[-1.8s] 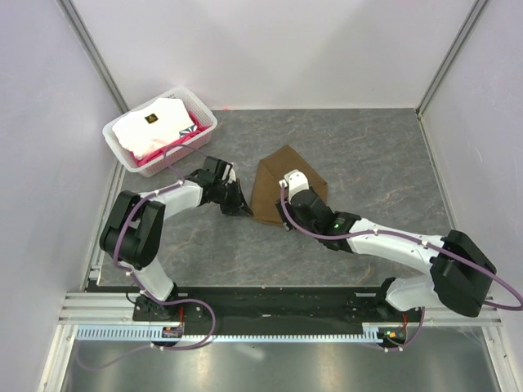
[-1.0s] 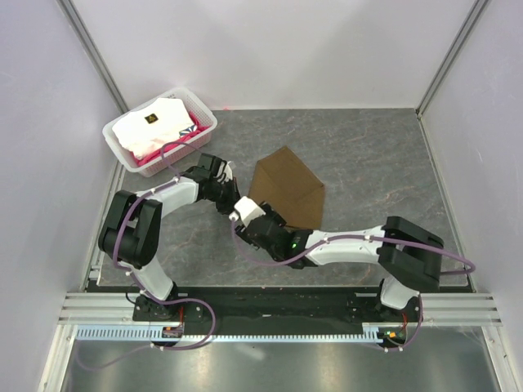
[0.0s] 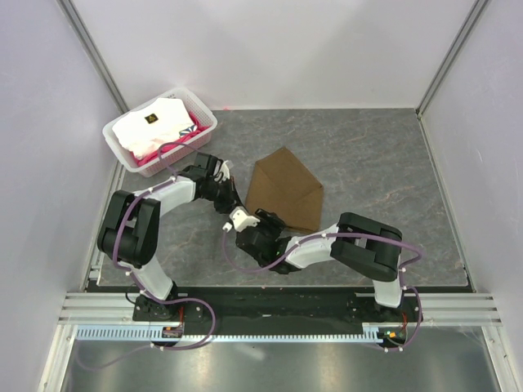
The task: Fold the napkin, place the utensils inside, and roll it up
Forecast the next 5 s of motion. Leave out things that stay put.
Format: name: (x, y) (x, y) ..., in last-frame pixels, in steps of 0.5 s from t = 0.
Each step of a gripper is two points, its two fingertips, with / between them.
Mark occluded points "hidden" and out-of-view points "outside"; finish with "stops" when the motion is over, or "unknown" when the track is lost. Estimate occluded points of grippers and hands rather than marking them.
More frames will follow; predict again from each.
brown cloth napkin: (284, 193) (284, 192) (284, 191) (283, 193) (282, 198) (282, 202) (283, 204) (284, 205) (284, 205) (284, 203) (279, 200)
robot's left gripper: (247, 213)/(247, 213) (246, 212)/(246, 212) (231, 221)/(244, 212) (224, 220)/(237, 214) (230, 215)/(243, 215) (239, 215)/(251, 218) (244, 216)/(256, 220) (248, 217)/(258, 222) (253, 218)/(255, 219) (250, 220)/(250, 220) (245, 216)/(245, 216)
robot's right gripper: (261, 225)/(272, 213) (271, 217)/(273, 216) (271, 213)/(271, 213) (269, 220)/(269, 220) (267, 225)/(267, 225) (268, 231)/(268, 231) (271, 234)/(271, 234) (271, 233)/(271, 233) (272, 233)/(272, 233) (274, 224)/(279, 221) (284, 221)/(291, 211)

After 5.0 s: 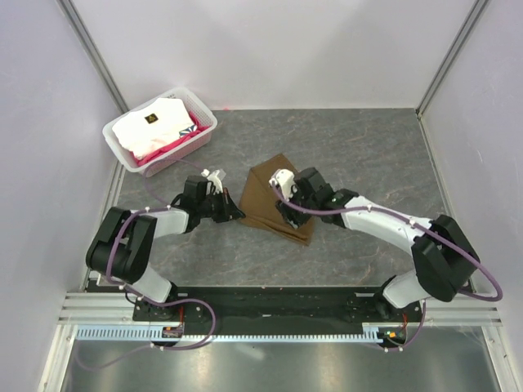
robot's left gripper: (245, 215)/(245, 215) (245, 216)/(245, 216) (245, 215)/(245, 215) (243, 213)/(245, 212) (229, 212)/(240, 209) (229, 222)/(242, 219) (232, 218)/(243, 214) (235, 217)/(242, 215) (240, 216)/(240, 216) (238, 216)/(238, 216) (235, 216)/(235, 216)
robot's right gripper: (285, 220)/(292, 210) (274, 234)/(280, 223) (274, 234)/(278, 227) (272, 230)/(272, 230) (272, 235)/(272, 235) (272, 235)/(272, 235) (273, 235)/(273, 235) (273, 235)/(273, 235) (273, 234)/(273, 234) (270, 225)/(275, 218) (279, 240)/(288, 225)

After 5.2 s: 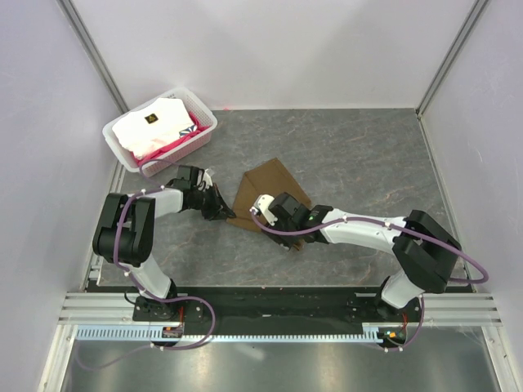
robot's left gripper: (234, 216)/(234, 216) (231, 212)/(231, 212) (227, 208)/(227, 208) (225, 209)/(225, 209) (225, 210)/(225, 210) (225, 210)/(225, 210) (225, 210)/(225, 210) (224, 207)/(225, 206) (217, 211)/(227, 204) (219, 219)/(229, 212) (225, 218)/(231, 213)
robot's right gripper: (280, 241)/(289, 227) (286, 247)/(291, 238) (284, 244)/(284, 244) (281, 248)/(281, 248) (269, 226)/(278, 213) (242, 236)/(246, 224) (247, 228)/(250, 218) (248, 219)/(249, 218) (249, 228)/(249, 227) (254, 232)/(254, 232) (256, 234)/(257, 234)

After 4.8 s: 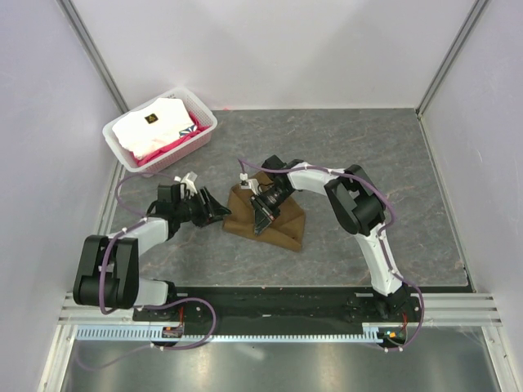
robot's left gripper: (222, 217)/(230, 212) (231, 219)/(232, 219) (229, 224)/(229, 224) (229, 224)/(229, 224) (229, 224)/(229, 224) (228, 223)/(229, 222) (216, 217)/(229, 209) (222, 231)/(236, 223) (225, 231)/(238, 225) (227, 232)/(238, 227) (233, 231)/(236, 230)
robot's right gripper: (256, 234)/(256, 234) (257, 234)/(257, 234) (257, 230)/(261, 227) (257, 223)/(265, 206) (257, 237)/(261, 221) (258, 228)/(259, 225) (258, 232)/(259, 230) (262, 239)/(263, 238) (261, 241)/(262, 240) stops

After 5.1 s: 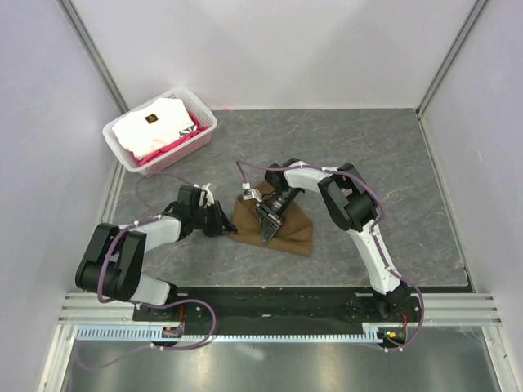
robot's left gripper: (234, 230)/(236, 230) (237, 228)/(237, 228) (237, 227)/(237, 227) (237, 228)/(237, 228) (237, 228)/(237, 228) (226, 226)/(237, 221) (220, 231)/(234, 226) (221, 232)/(235, 228) (231, 234)/(236, 232) (235, 234)/(235, 234) (235, 233)/(235, 233)
robot's right gripper: (264, 244)/(264, 243) (263, 229)/(266, 224) (255, 244)/(259, 228) (261, 244)/(265, 231) (265, 239)/(267, 233) (263, 238)/(264, 234) (261, 242)/(262, 239) (261, 251)/(262, 250) (261, 251)/(262, 251) (262, 248)/(265, 246) (258, 243)/(263, 228)

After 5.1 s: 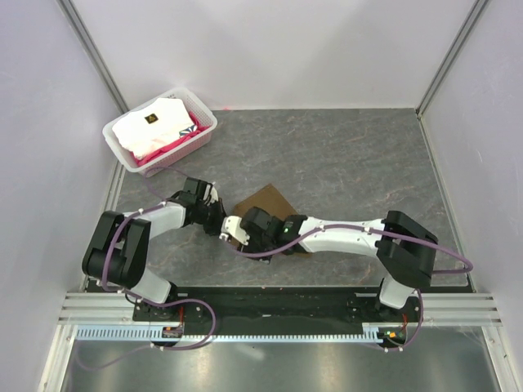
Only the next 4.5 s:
brown cloth napkin: (270, 223) (270, 223) (269, 223) (268, 233) (270, 236) (270, 236) (271, 237) (272, 234) (274, 226) (274, 227)
robot's left gripper: (236, 233)/(236, 233) (235, 233)/(235, 233) (231, 231)/(241, 227) (216, 237)/(231, 233) (224, 240)/(236, 236) (227, 237)/(236, 233) (232, 234)/(237, 232) (237, 230)/(237, 230) (240, 226)/(240, 226) (241, 225)/(241, 225)
robot's right gripper: (257, 254)/(261, 237) (261, 250)/(265, 235) (260, 244)/(261, 241) (258, 252)/(259, 250) (258, 252)/(259, 251) (260, 251)/(261, 250) (260, 251)/(261, 251) (259, 245)/(263, 243) (258, 231)/(266, 217) (261, 245)/(268, 229)

